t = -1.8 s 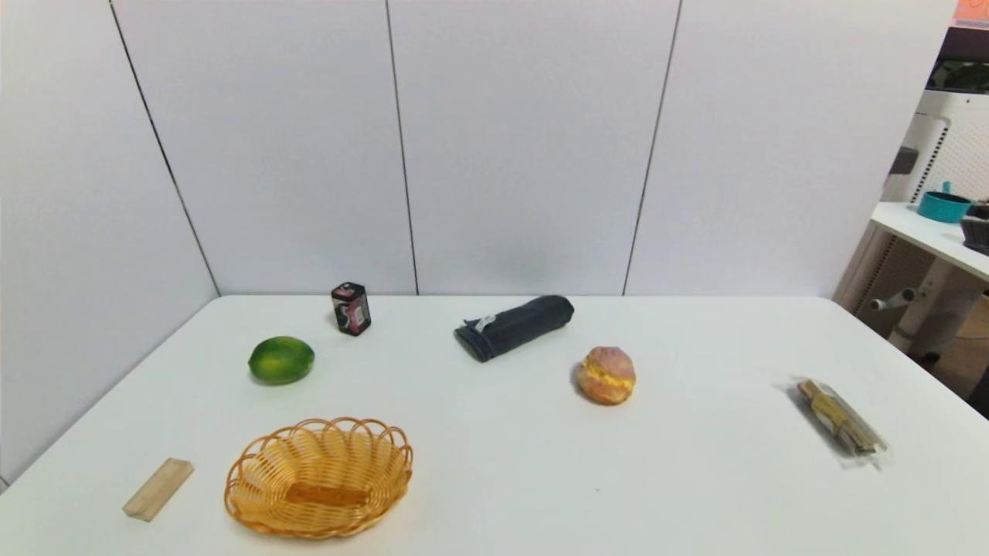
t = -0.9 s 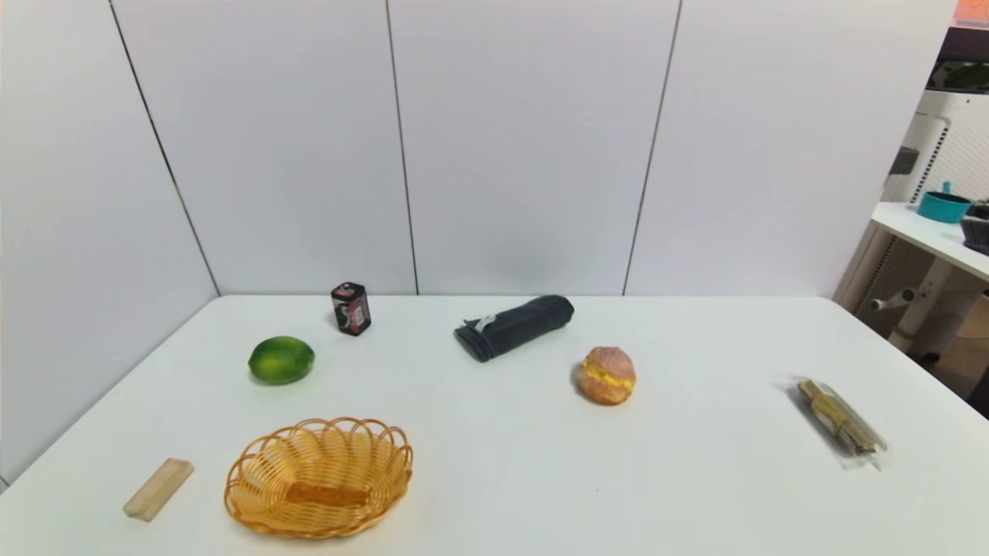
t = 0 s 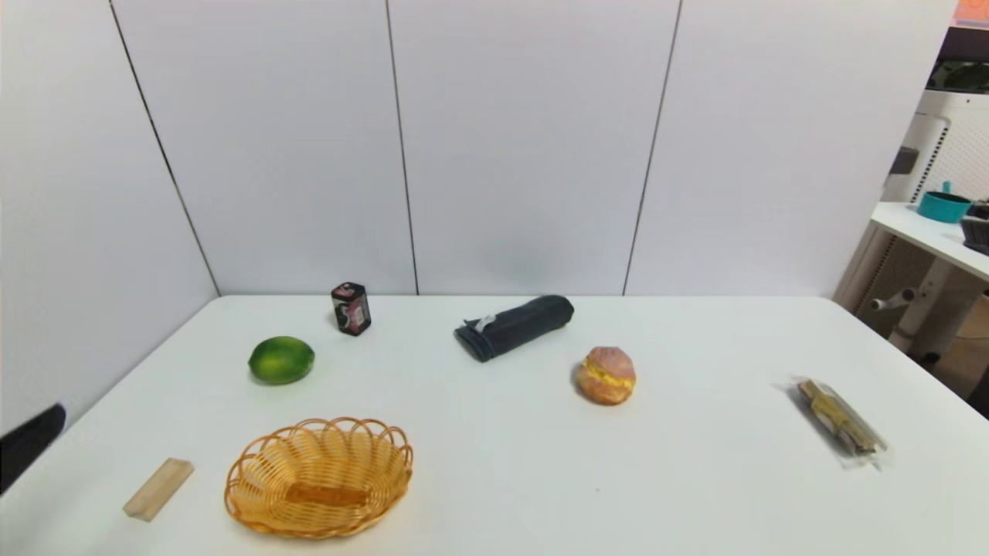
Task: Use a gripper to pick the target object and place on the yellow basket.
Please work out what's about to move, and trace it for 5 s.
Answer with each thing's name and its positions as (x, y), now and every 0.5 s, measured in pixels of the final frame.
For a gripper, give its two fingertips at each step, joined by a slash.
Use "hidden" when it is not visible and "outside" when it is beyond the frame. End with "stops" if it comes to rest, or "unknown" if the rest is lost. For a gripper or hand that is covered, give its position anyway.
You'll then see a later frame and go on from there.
cream puff pastry: (606, 375) (606, 375) (606, 375) (606, 375) (606, 375) (606, 375) (606, 375) (605, 375) (604, 374) (601, 372) (567, 308)
robot's left gripper: outside/(42, 373) (206, 88)/(279, 163) (475, 127)/(535, 193) (577, 179)/(635, 239) (613, 230)/(669, 284) (609, 287)/(660, 336) (611, 303)/(662, 345) (606, 317)/(655, 357) (601, 327)/(647, 366) (610, 341)/(634, 360) (606, 278)/(632, 296)

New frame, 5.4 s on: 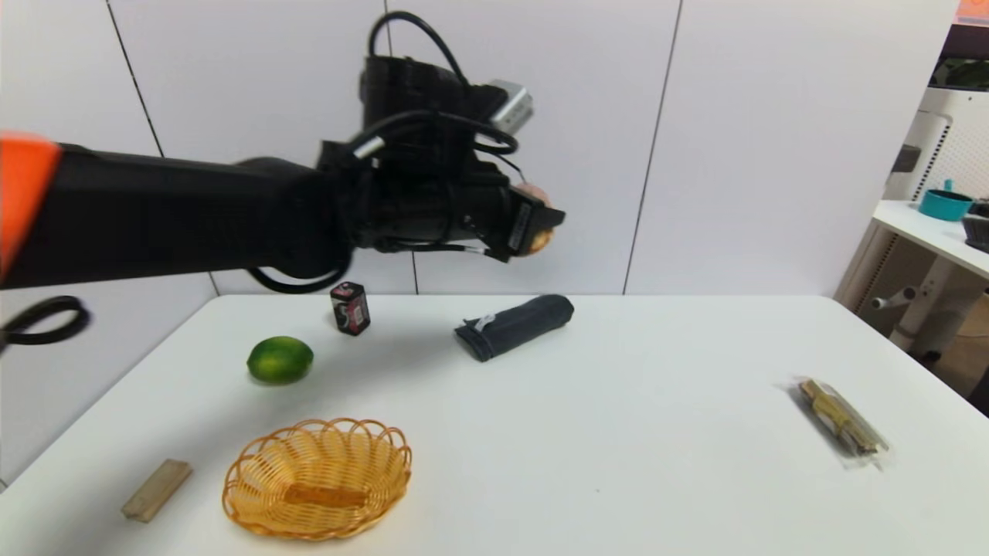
cream puff pastry: (521, 219) (446, 296) (371, 373) (323, 431) (327, 447) (328, 457) stops
robot's left gripper: (520, 178)/(552, 192) (357, 242)/(388, 257) (333, 342)/(363, 361) (332, 394)/(360, 415) (324, 391)/(371, 427) (284, 300)/(348, 334) (72, 293)/(169, 320) outside/(102, 522) outside outside outside

